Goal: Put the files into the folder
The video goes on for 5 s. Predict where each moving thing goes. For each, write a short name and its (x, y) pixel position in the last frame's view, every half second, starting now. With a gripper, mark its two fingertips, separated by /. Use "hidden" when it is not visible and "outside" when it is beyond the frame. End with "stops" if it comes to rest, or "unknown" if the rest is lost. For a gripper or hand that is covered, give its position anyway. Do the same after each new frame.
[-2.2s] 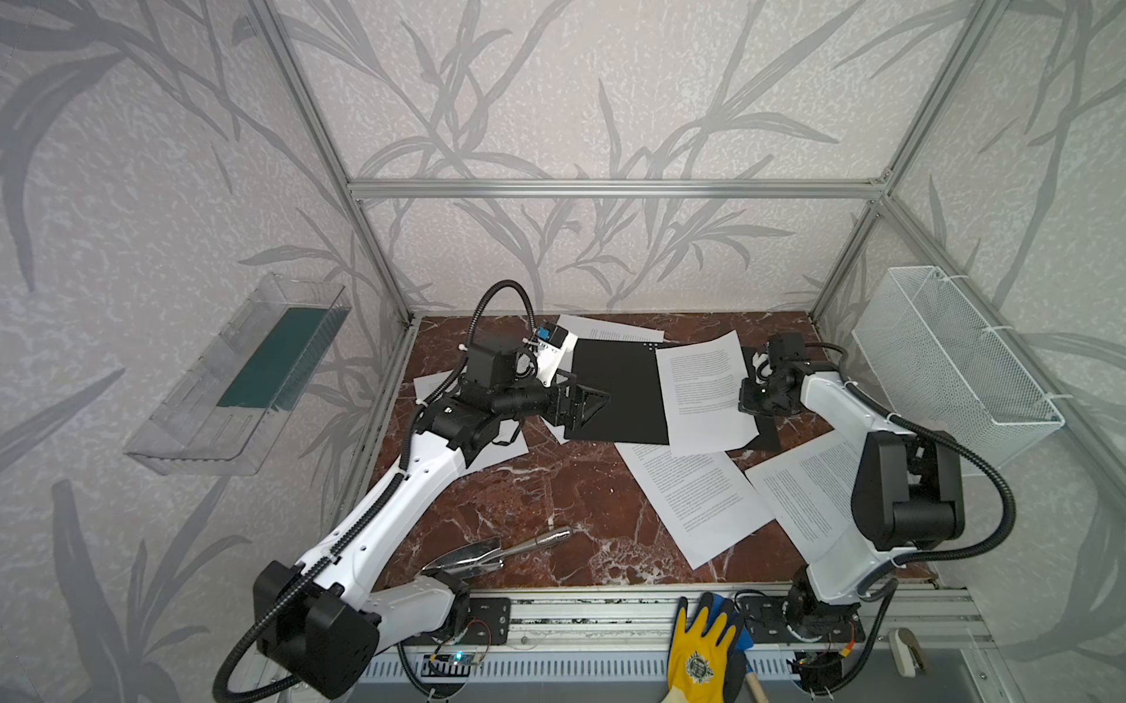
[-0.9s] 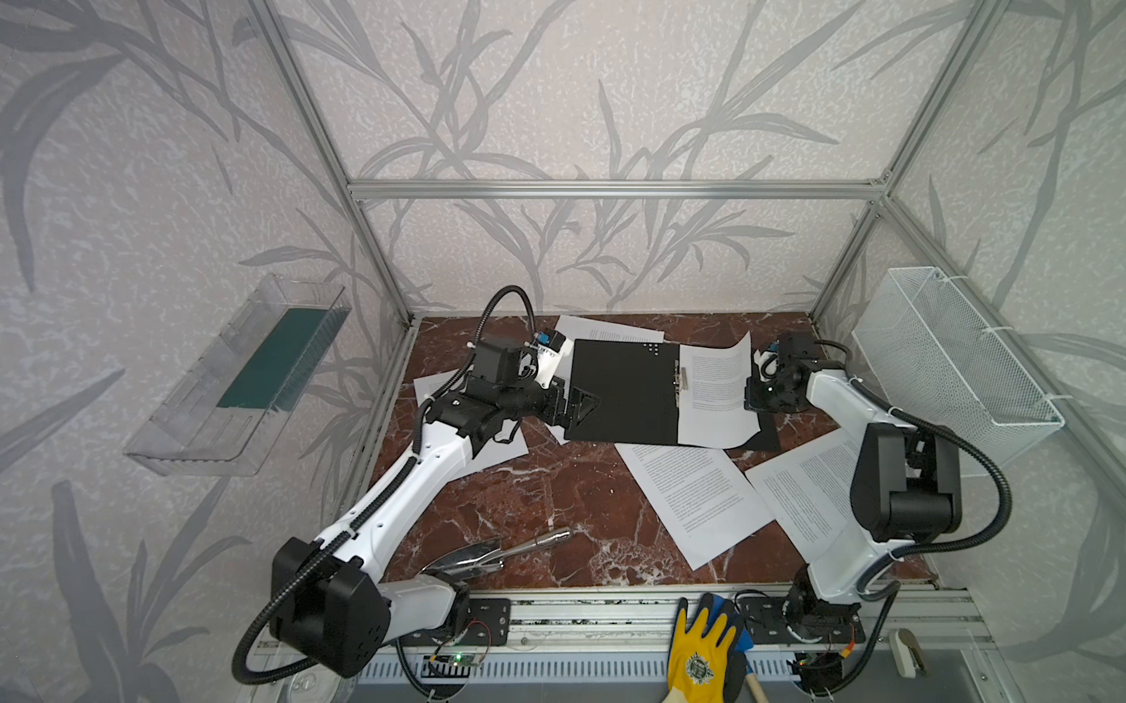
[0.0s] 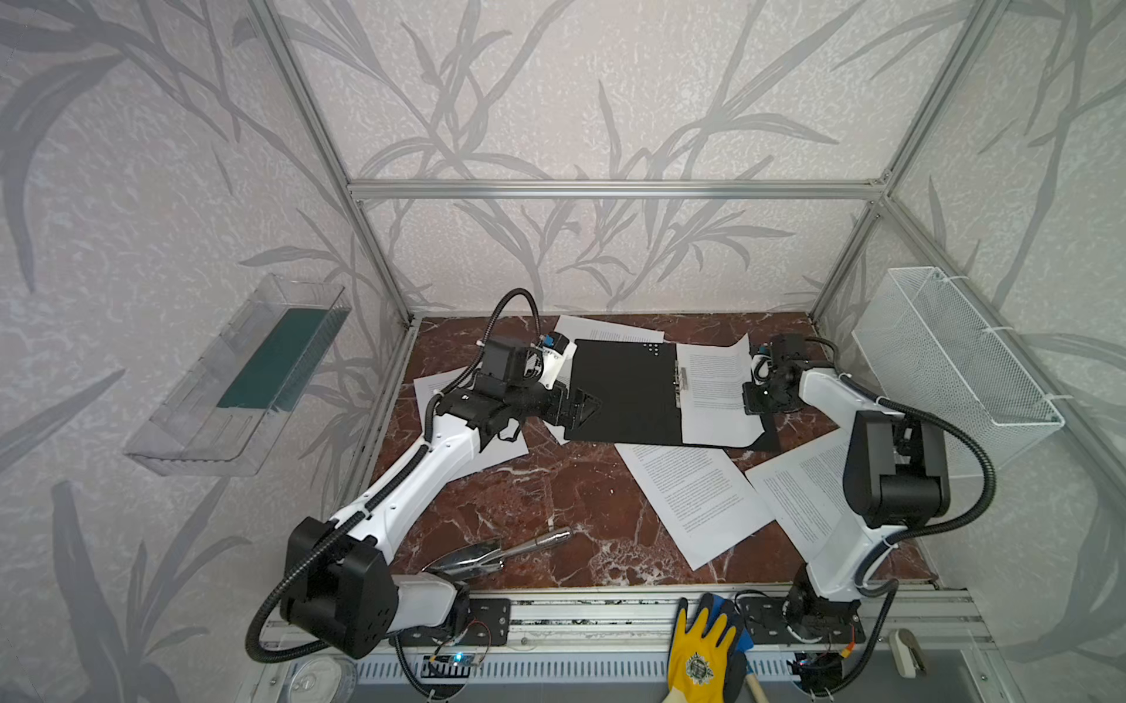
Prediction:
printed paper sheet: (695, 492) (695, 492) (695, 492) (695, 492) (695, 492) (695, 492) (702, 494) (711, 494) (709, 494) (711, 492) (712, 469)
robot's left gripper: (569, 387)/(600, 403) (569, 388)/(600, 403) (569, 388)/(600, 403) (558, 378)/(592, 385) (602, 423)/(633, 415) (624, 491)/(657, 478) (659, 509)/(689, 491) (672, 506)/(699, 487) (670, 496)/(682, 486) (676, 496)/(676, 496) (694, 508)/(695, 508)
robot's right gripper: (748, 405)/(748, 405) (748, 404)/(749, 404) (738, 404)/(778, 402) (743, 381)/(786, 390) (698, 464)/(734, 469) (696, 467)/(733, 474) (709, 472)/(748, 486) (702, 477)/(740, 491) (698, 473)/(735, 488) (703, 460)/(741, 471) (714, 457)/(754, 466)

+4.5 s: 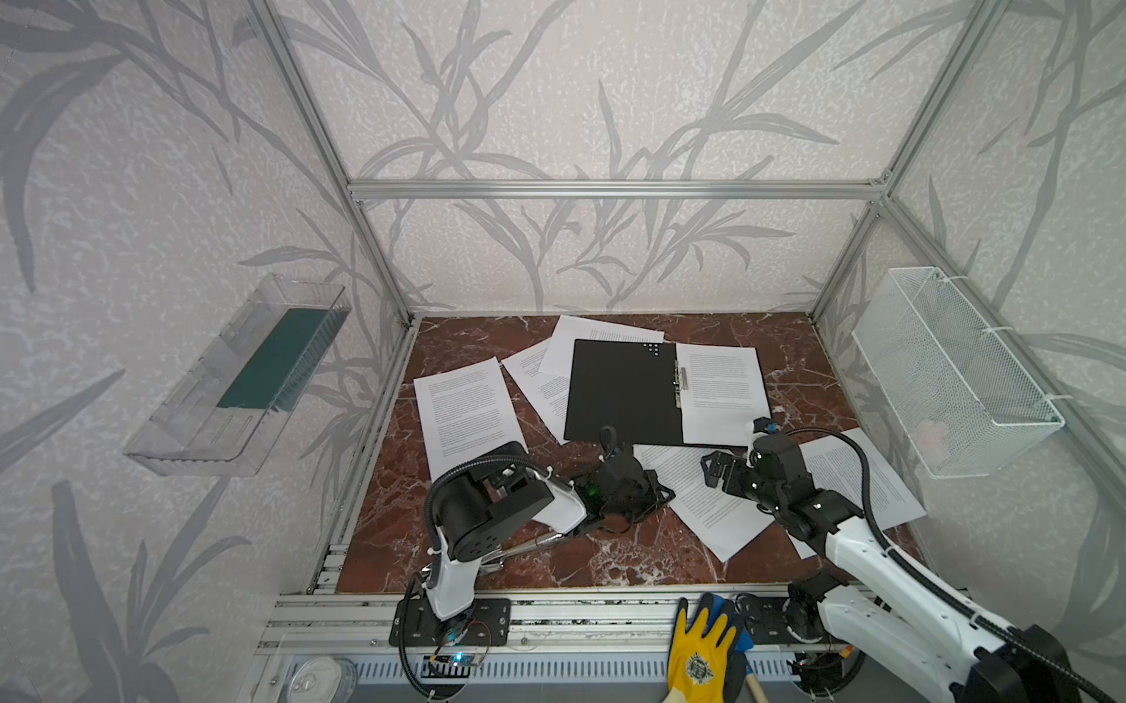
printed paper sheet: (711, 492) (712, 469) (711, 439) (699, 396) (663, 391) (655, 394) (653, 399) (659, 397) (674, 388) (675, 391) (666, 401)
robot's left gripper: (676, 496)/(676, 496) (695, 508)/(695, 508) (696, 445)/(696, 445) (699, 391)/(699, 391) (636, 385)/(636, 385) (623, 391)/(623, 391) (616, 400)/(616, 400) (628, 399)/(628, 399) (658, 395)/(658, 395) (637, 393)/(637, 393) (633, 399)/(633, 399)
robot's right gripper: (704, 460)/(741, 471) (714, 457)/(754, 466) (726, 454)/(767, 465) (737, 456)/(780, 467) (714, 465)/(754, 467) (694, 433)/(731, 436) (691, 413)/(724, 420) (695, 410)/(726, 419) (710, 403)/(739, 417) (709, 402)/(736, 416) (698, 394)/(721, 405)

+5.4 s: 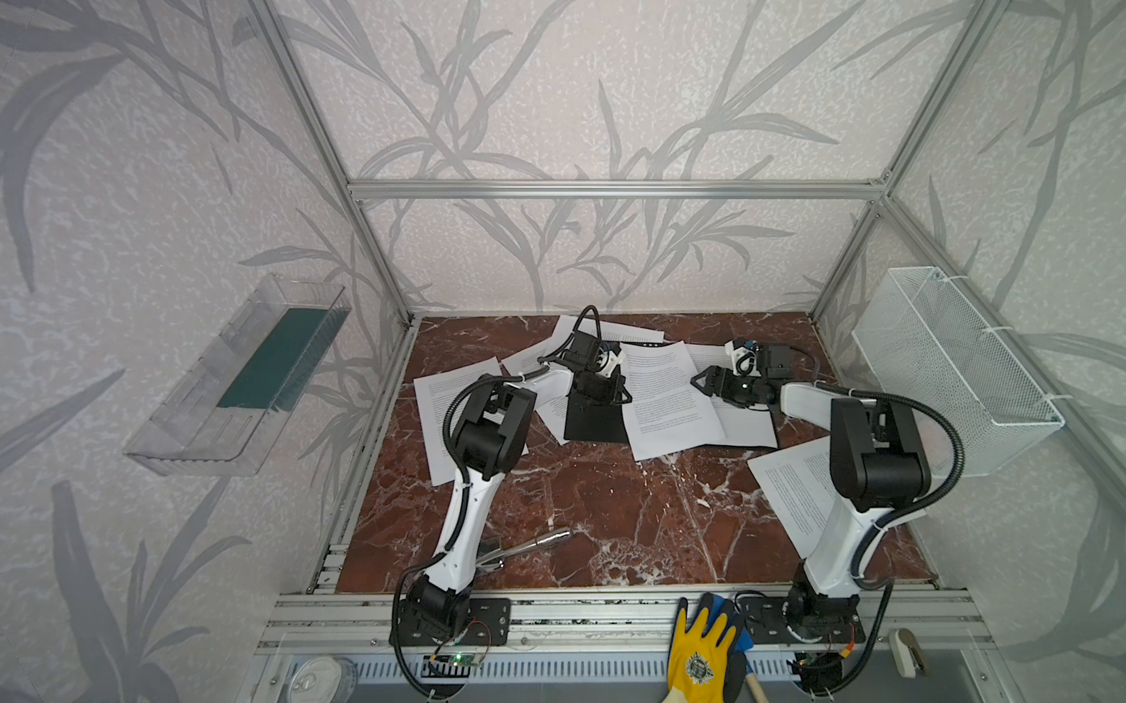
printed paper sheet: (670, 401) (672, 402) (672, 402) (672, 402) (682, 400) (695, 398) (707, 395) (721, 394) stops
robot's left gripper: (633, 399)/(633, 399) (636, 400)/(636, 400) (637, 401)/(637, 401) (639, 401)/(639, 401) (639, 376)/(659, 375) (629, 407)/(660, 407) (564, 451)/(599, 459) (565, 441)/(601, 454) (569, 442)/(604, 456) stops
robot's right gripper: (692, 381)/(712, 389) (687, 387)/(701, 395) (688, 385)/(695, 389) (691, 391)/(691, 391) (722, 383)/(722, 383) (727, 387)/(727, 387) (733, 390)/(733, 390) (749, 391)/(749, 391) (756, 385)/(756, 385) stops

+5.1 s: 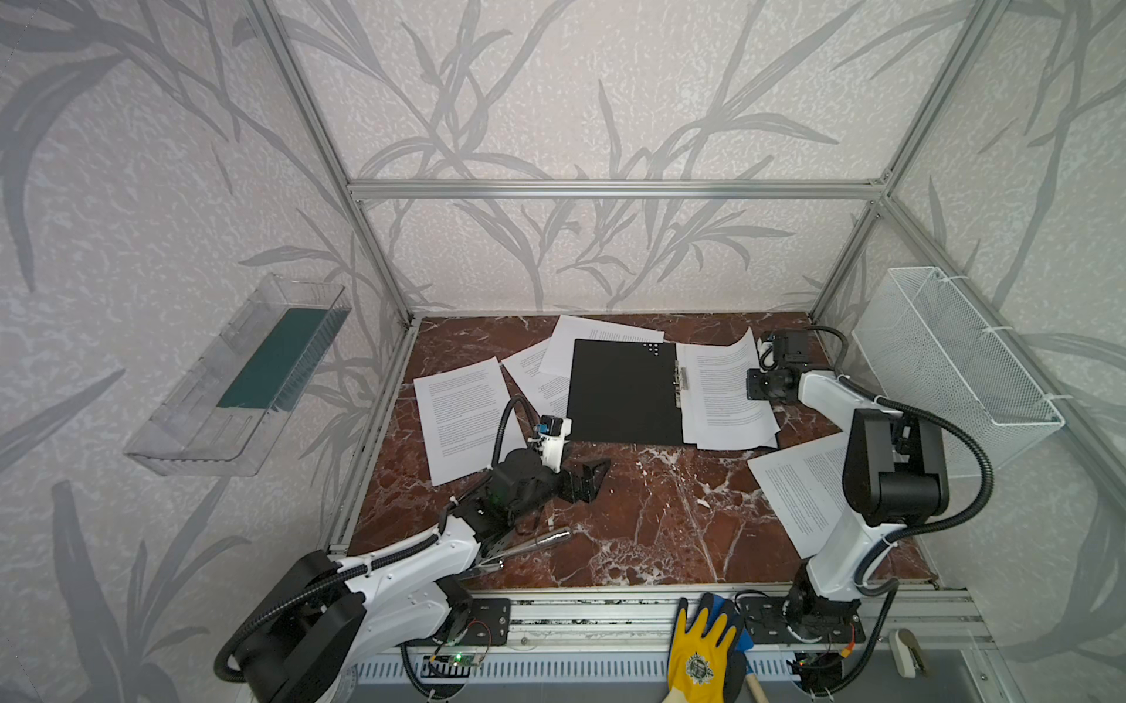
printed paper sheet: (834, 490) (834, 490) (834, 490) (834, 490) (834, 490) (834, 490) (834, 490) (834, 490) (833, 488) (824, 488) (808, 499)
robot's left gripper: (576, 448)/(610, 462) (577, 449)/(610, 463) (578, 449)/(611, 463) (579, 450)/(612, 464) (579, 450)/(612, 465) (579, 451)/(612, 465) (578, 447)/(612, 460) (598, 454)/(630, 464) (610, 464)/(639, 472) stops
robot's right gripper: (757, 386)/(757, 386) (753, 385)/(753, 385) (749, 386)/(749, 386) (747, 386)/(747, 386) (745, 387)/(745, 387) (734, 386)/(759, 387) (747, 379)/(788, 390) (780, 452)/(816, 484) (774, 473)/(806, 509) (756, 465)/(783, 500) (731, 484)/(765, 508)

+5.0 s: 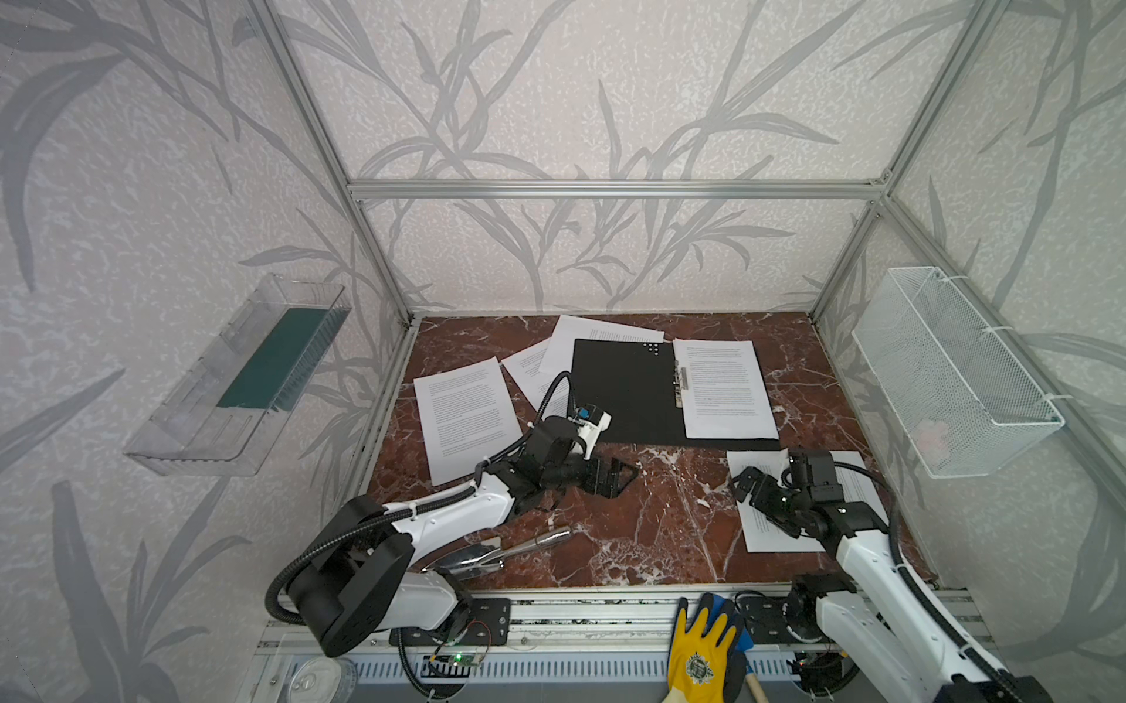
printed paper sheet: (808, 499) (785, 495) (765, 493) (754, 496) (746, 500) (738, 507) (715, 506) (704, 503) (705, 503) (709, 499) (716, 494)
robot's left gripper: (608, 460)/(638, 474) (616, 464)/(645, 476) (617, 467)/(646, 477) (643, 483)/(672, 488) (685, 488)/(715, 497) (685, 502)/(714, 514) (651, 522)/(682, 533) (649, 498)/(682, 505) (650, 496)/(682, 505) (658, 495)/(689, 506) (667, 497)/(696, 509)
robot's right gripper: (731, 484)/(765, 508) (756, 466)/(786, 499) (702, 461)/(731, 486) (714, 455)/(745, 481) (733, 465)/(764, 494) (735, 467)/(765, 495) (688, 462)/(720, 479) (746, 445)/(780, 470) (761, 505)/(795, 544) (746, 497)/(772, 536) (737, 483)/(756, 519)

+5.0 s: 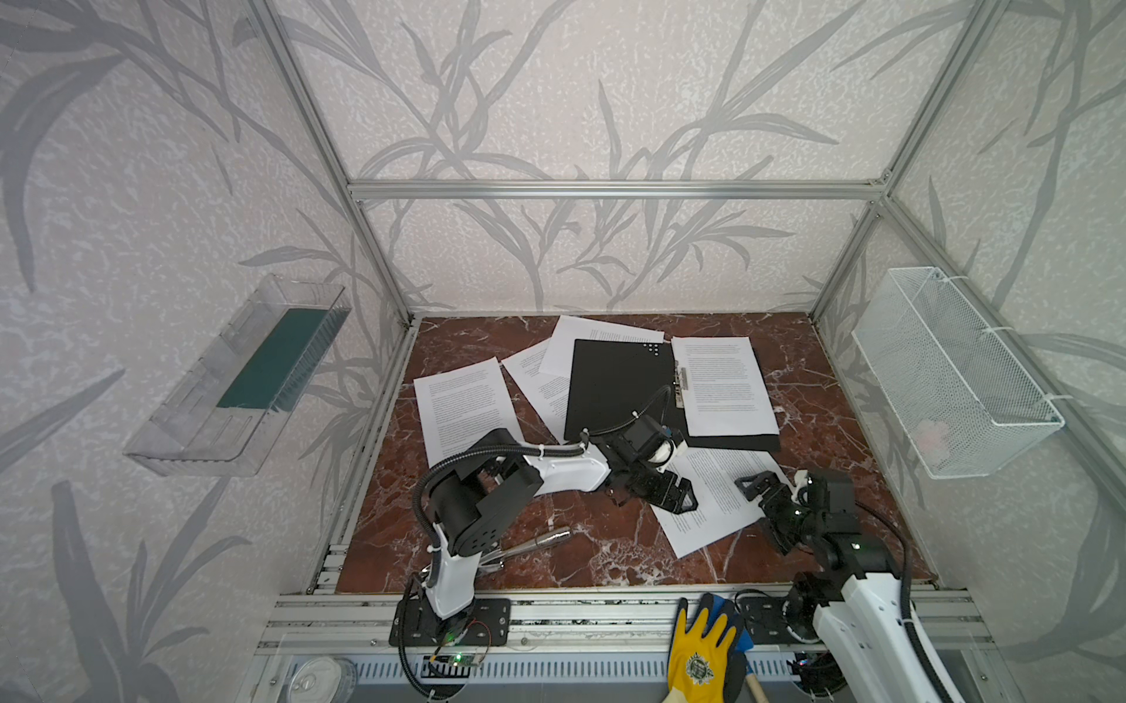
printed paper sheet: (716, 494) (716, 494) (716, 494) (716, 494) (719, 490) (721, 487) (721, 487) (725, 487) (739, 485) (738, 425) (714, 378)
robot's left gripper: (667, 497)/(696, 509) (665, 496)/(695, 509) (665, 497)/(695, 510) (666, 498)/(696, 511) (670, 499)/(700, 513) (675, 499)/(704, 513) (676, 499)/(705, 513) (676, 500)/(705, 514) (647, 502)/(678, 525) (598, 455)/(634, 482) (595, 453)/(632, 479)
robot's right gripper: (736, 483)/(756, 519) (761, 471)/(786, 509) (781, 458)/(806, 495) (768, 450)/(792, 484) (749, 452)/(769, 484) (738, 459)/(755, 491) (730, 482)/(741, 504) (744, 494)/(744, 494) (755, 478)/(755, 478) (745, 422)/(745, 422) (715, 343)/(715, 343)

